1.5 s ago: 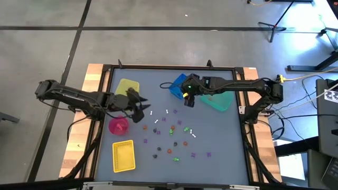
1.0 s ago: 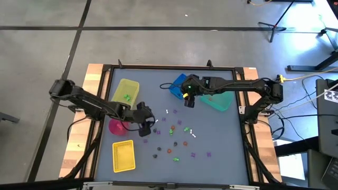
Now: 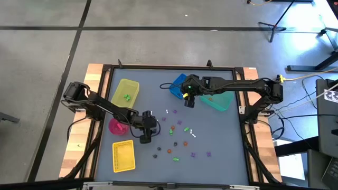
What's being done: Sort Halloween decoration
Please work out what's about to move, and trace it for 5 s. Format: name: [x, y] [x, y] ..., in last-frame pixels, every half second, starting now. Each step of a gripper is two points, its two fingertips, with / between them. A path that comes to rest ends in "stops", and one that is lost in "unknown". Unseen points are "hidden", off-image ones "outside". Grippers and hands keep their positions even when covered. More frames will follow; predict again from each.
small black ornament: [155, 130] [155, 130] [155, 130] [155, 130] hidden hidden hidden hidden hidden hidden [184, 82]
robot's left gripper: [156, 128]/[156, 133] [156, 128]/[156, 133] [156, 128]/[156, 133] [156, 129]/[156, 132] [159, 129]/[159, 132] [168, 113]/[169, 116] [175, 87]/[177, 90] [183, 76]/[185, 79] [185, 81]/[187, 83] [184, 81]/[186, 85] [184, 78]/[187, 82]
robot's right gripper: [183, 95]/[185, 88] [183, 95]/[185, 88] [183, 95]/[185, 88] [183, 95]/[185, 88] [185, 96]/[186, 89] [188, 96]/[189, 89] [194, 91]/[195, 83] [199, 88]/[200, 81] [199, 90]/[200, 82] [201, 92]/[202, 84] [203, 97]/[203, 89]

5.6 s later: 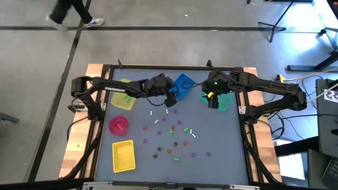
robot's left gripper: [177, 86]/[179, 91] [165, 97]/[166, 103] [158, 107]/[160, 113] stops
robot's right gripper: [203, 97]/[203, 89] [192, 105]/[192, 97] [180, 123]/[178, 116] [173, 129]/[171, 122] [173, 131]/[171, 124] [174, 132]/[172, 125] [174, 130]/[172, 127] [176, 130]/[175, 127] [186, 127]/[185, 123] [198, 113]/[197, 109] [211, 98]/[212, 95]

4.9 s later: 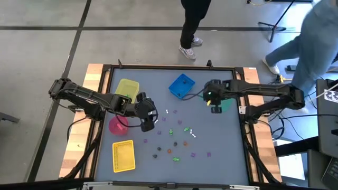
robot's left gripper: [156, 108]/[158, 114] [156, 107]/[158, 114] [156, 107]/[158, 114] [156, 107]/[158, 114] [151, 116]/[152, 122] [144, 121]/[145, 126] [161, 118]/[162, 123] [176, 124]/[176, 131] [179, 127]/[177, 133] [176, 130]/[174, 136] [173, 131]/[171, 137]
robot's right gripper: [210, 100]/[210, 96] [220, 95]/[220, 92] [219, 94]/[220, 91] [218, 95]/[220, 89] [218, 95]/[220, 88] [218, 96]/[220, 88] [215, 94]/[217, 87] stops

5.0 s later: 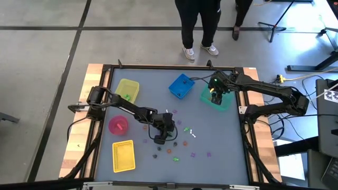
small green figure: [171, 132] [171, 132] hidden hidden hidden hidden hidden hidden hidden [133, 88] [133, 88]
robot's left gripper: [173, 131]/[171, 137] [172, 130]/[170, 135] [171, 131]/[171, 133] [171, 131]/[171, 131] [169, 126]/[169, 126] [152, 102]/[152, 103] [134, 92]/[135, 93] [127, 90]/[128, 91] [127, 88]/[129, 91] [130, 87]/[133, 91] [130, 88]/[133, 92]

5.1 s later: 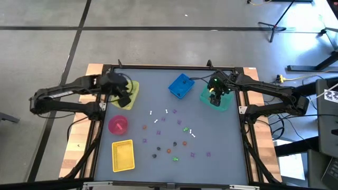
robot's left gripper: [130, 90]/[133, 94] [142, 102]/[143, 107] [144, 108]/[145, 113] stops
robot's right gripper: [209, 97]/[212, 91] [196, 106]/[197, 98] [194, 121]/[194, 113] [193, 128]/[194, 120] [180, 141]/[178, 132] [178, 144]/[175, 136] [176, 146]/[173, 139] [176, 147]/[173, 139] [175, 148]/[172, 141] [174, 147]/[173, 144] [174, 146]/[173, 144]

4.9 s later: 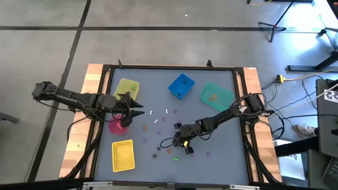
robot's left gripper: [144, 107]/[145, 112] [144, 107]/[145, 112] [144, 107]/[145, 112] [144, 107]/[145, 112] [144, 107]/[145, 112] [144, 107]/[145, 112] [150, 109]/[150, 114] [158, 114]/[158, 119] [156, 119]/[157, 124] stops
robot's right gripper: [174, 147]/[173, 144] [171, 143]/[170, 140] [171, 108]/[170, 105] [180, 85]/[180, 82] [182, 83]/[182, 80] stops

